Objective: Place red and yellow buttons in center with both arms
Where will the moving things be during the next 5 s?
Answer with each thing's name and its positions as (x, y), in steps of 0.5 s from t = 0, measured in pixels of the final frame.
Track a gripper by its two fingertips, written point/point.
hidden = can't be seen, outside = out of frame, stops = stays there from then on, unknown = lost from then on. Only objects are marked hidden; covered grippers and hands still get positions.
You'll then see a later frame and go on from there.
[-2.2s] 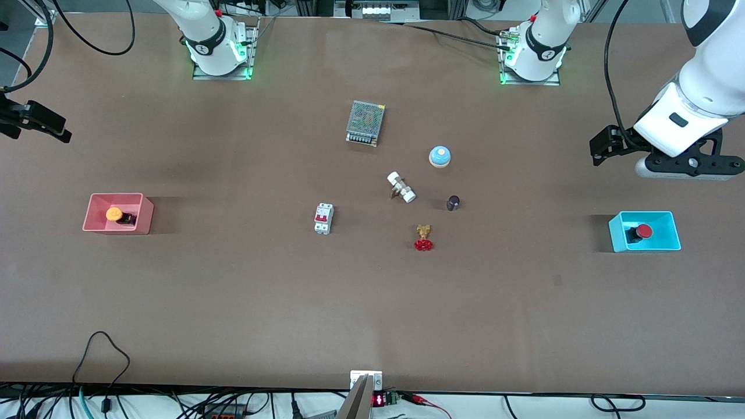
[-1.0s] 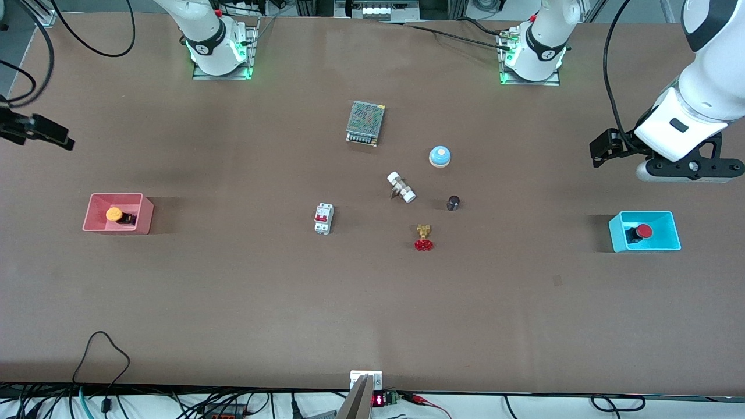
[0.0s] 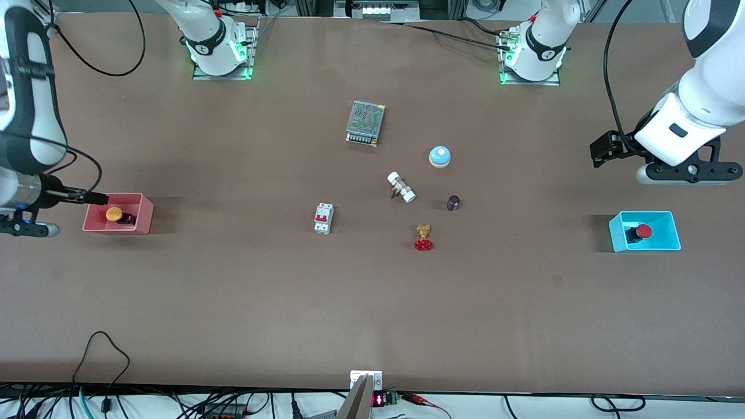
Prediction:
robot's left gripper: (596, 163)/(644, 163) (596, 163)/(643, 163) (596, 164)/(643, 164) (596, 173)/(642, 172) (614, 180)/(660, 178) (634, 200)/(679, 199) (645, 220)/(684, 221) (637, 236)/(666, 239) (639, 237)/(665, 240) (632, 235)/(657, 238) (631, 232)/(655, 235)
robot's right gripper: (69, 195)/(104, 200) (83, 207)/(116, 210) (86, 211)/(119, 213) (90, 213)/(123, 212) (92, 214)/(125, 213) (97, 214)/(125, 213) (104, 214)/(127, 213) (107, 215)/(125, 214) (110, 215)/(123, 215) (111, 216)/(124, 215) (91, 212)/(105, 211)

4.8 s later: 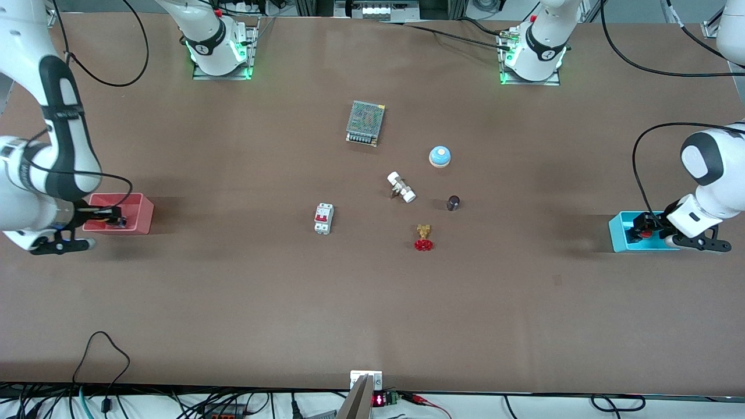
yellow push button: (114, 218) (116, 215) (191, 220) (236, 222) (252, 225) (268, 228) stops
red push button: (639, 233) (639, 233) (646, 233) (638, 232) (597, 226) (556, 221) hidden hidden hidden hidden hidden
robot's left gripper: (635, 233)/(659, 236) (629, 232)/(651, 235) (633, 233)/(645, 235) (666, 220)/(680, 222) (643, 215)/(658, 217) (552, 218)/(565, 219) (495, 212)/(508, 212) (487, 213)/(499, 213) (483, 212)/(498, 211) (477, 212)/(507, 212) (503, 214)/(538, 214)
robot's right gripper: (103, 216)/(116, 215) (103, 213)/(117, 211) (191, 216)/(204, 216) (232, 218)/(244, 220) (256, 222)/(268, 226) (257, 222)/(274, 228) (234, 226)/(264, 239) (172, 216)/(207, 229) (39, 189)/(78, 196) (11, 148)/(59, 151) (37, 135)/(80, 140)

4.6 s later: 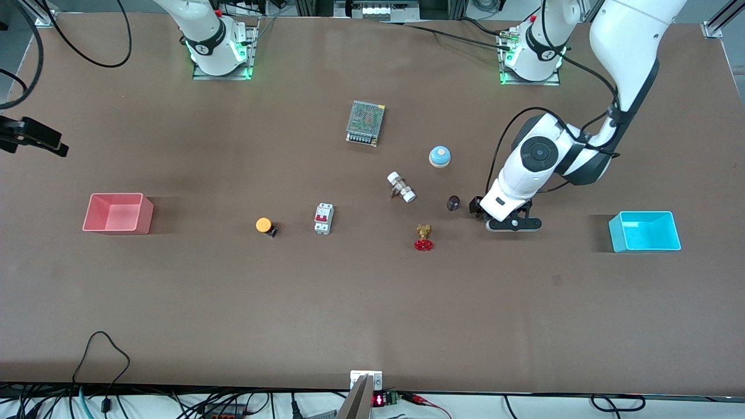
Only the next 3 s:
robot's left gripper: (478, 214)/(509, 213) (508, 213)/(544, 214) (550, 189)/(596, 192) (591, 170)/(638, 175) (609, 157)/(657, 164) (621, 152)/(670, 158) (625, 150)/(673, 155)
robot's right gripper: (16, 149)/(63, 152) (37, 130)/(81, 134) (28, 110)/(73, 113) (31, 111)/(77, 113) (31, 110)/(77, 113) (32, 106)/(77, 108) (32, 104)/(78, 107)

